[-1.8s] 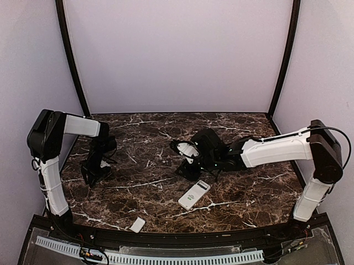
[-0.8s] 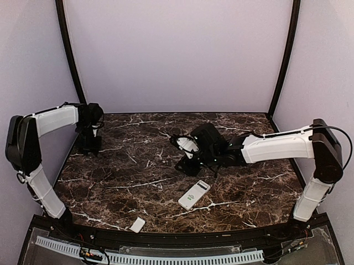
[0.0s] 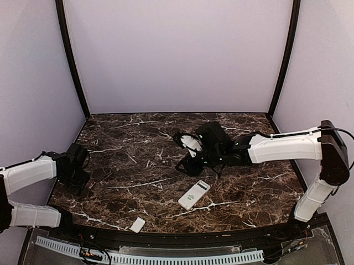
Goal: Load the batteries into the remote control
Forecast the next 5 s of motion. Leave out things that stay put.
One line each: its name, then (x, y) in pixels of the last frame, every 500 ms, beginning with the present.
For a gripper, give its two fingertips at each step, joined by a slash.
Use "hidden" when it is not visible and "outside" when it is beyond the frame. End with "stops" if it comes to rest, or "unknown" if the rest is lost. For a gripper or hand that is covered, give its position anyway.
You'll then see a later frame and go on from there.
small battery: (91, 187) (96, 189) (104, 192) (115, 196) (122, 200) (124, 202) hidden hidden hidden hidden hidden
robot's left gripper: (80, 192)/(85, 183) (86, 190)/(89, 185) (100, 189)/(103, 185) (108, 164)/(121, 159) (118, 189)/(132, 196) (116, 199)/(128, 204) (120, 204)/(127, 208) (130, 205)/(131, 206) (153, 192)/(154, 193) (162, 182)/(163, 184) (154, 186)/(155, 187)
robot's right gripper: (176, 168)/(183, 161) (177, 168)/(183, 162) (178, 169)/(185, 162) (179, 169)/(185, 162) (179, 170)/(185, 163) (179, 170)/(186, 164) (180, 170)/(187, 163) (180, 169)/(187, 162) (196, 149)/(204, 146) (198, 157)/(204, 155) (205, 167)/(213, 166)

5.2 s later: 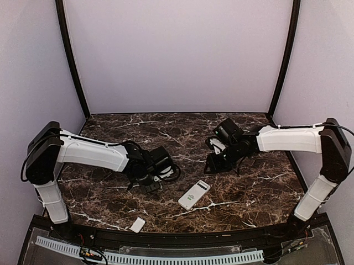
small battery: hidden hidden hidden hidden hidden hidden (174, 183) (180, 172) (180, 172) (180, 172) (177, 171)
robot's left gripper: (150, 182)/(151, 183) (145, 174)/(146, 175) (141, 176)/(142, 177) (139, 173)/(140, 174) (141, 175)/(142, 177) (154, 191)/(155, 192) (170, 188)/(171, 190) (177, 179)/(178, 180) (177, 178)/(178, 179) (177, 178)/(178, 179) (158, 165)/(166, 179)
robot's right gripper: (205, 172)/(212, 171) (197, 179)/(204, 178) (179, 190)/(182, 188) (187, 209)/(189, 207) (184, 200)/(188, 194) (194, 178)/(201, 174) (190, 173)/(196, 174) (182, 163)/(186, 165) (181, 171)/(183, 172) (181, 171)/(181, 171) (180, 169)/(181, 169)

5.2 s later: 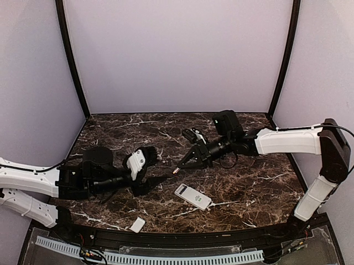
robot's left gripper: (159, 162)/(167, 178) (172, 161)/(177, 170) (172, 163)/(176, 170) (174, 166)/(176, 170) (173, 166)/(175, 168) (171, 190)/(172, 192) (174, 196)/(176, 198) (172, 191)/(174, 192) (174, 192)/(176, 193) (175, 194)/(176, 195) (177, 193)/(179, 195)
robot's right gripper: (179, 166)/(179, 167) (178, 162)/(178, 163) (178, 162)/(178, 163) (178, 162)/(178, 163) (178, 162)/(179, 164) (191, 164)/(196, 167) (194, 174)/(199, 175) (193, 176)/(198, 177) stops

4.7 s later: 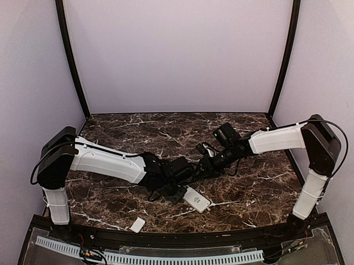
robot's left gripper: (177, 193)/(178, 195) (177, 192)/(180, 194) (177, 190)/(181, 194) (177, 186)/(185, 194) (165, 185)/(174, 191) (153, 190)/(163, 195) (154, 190)/(164, 195) stops
robot's right gripper: (193, 177)/(198, 178) (193, 177)/(198, 178) (193, 177)/(198, 178) (194, 177)/(199, 179) (184, 178)/(200, 176) (176, 188)/(195, 180) (177, 189)/(194, 181) (177, 190)/(192, 182) (177, 190)/(192, 183) (179, 190)/(191, 183) (181, 189)/(191, 184)

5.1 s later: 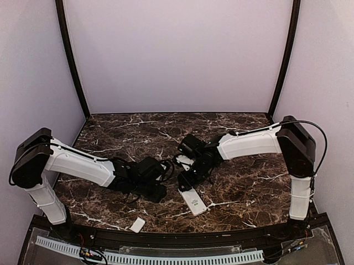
robot's left gripper: (156, 189)/(166, 195) (156, 189)/(166, 195) (164, 186)/(170, 190) (162, 171)/(172, 180) (163, 176)/(170, 182) (171, 189)/(174, 193) (177, 191)/(177, 192) (179, 191)/(179, 191) (179, 191)/(179, 191) (180, 192)/(180, 192) (174, 194)/(174, 194)
robot's right gripper: (181, 189)/(191, 183) (179, 190)/(194, 181) (180, 155)/(196, 150) (197, 117)/(214, 111) (210, 117)/(222, 117) (198, 180)/(204, 179) (195, 190)/(200, 190) (195, 190)/(199, 189) (194, 189)/(198, 189) (192, 188)/(198, 187) (179, 186)/(197, 183)

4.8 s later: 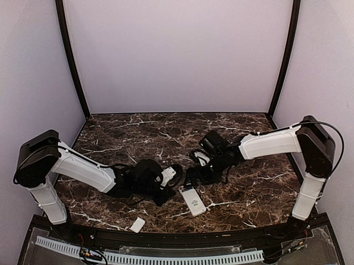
small battery: (185, 187) (185, 187) hidden hidden hidden hidden (194, 189) stops
robot's left gripper: (175, 194)/(175, 194) (172, 193)/(172, 193) (171, 193)/(171, 193) (170, 193)/(170, 193) (170, 193)/(170, 193) (170, 193)/(170, 193) (169, 193)/(170, 194) (176, 197)/(178, 201) (176, 197)/(178, 201) (175, 196)/(177, 200) (172, 190)/(175, 194)
robot's right gripper: (184, 186)/(202, 184) (178, 187)/(195, 184) (180, 188)/(194, 184) (181, 187)/(192, 184) (182, 187)/(192, 184) (185, 187)/(195, 182) (181, 188)/(192, 181) (188, 180)/(189, 179) (190, 187)/(191, 187) (191, 186)/(191, 186) (193, 188)/(194, 188)

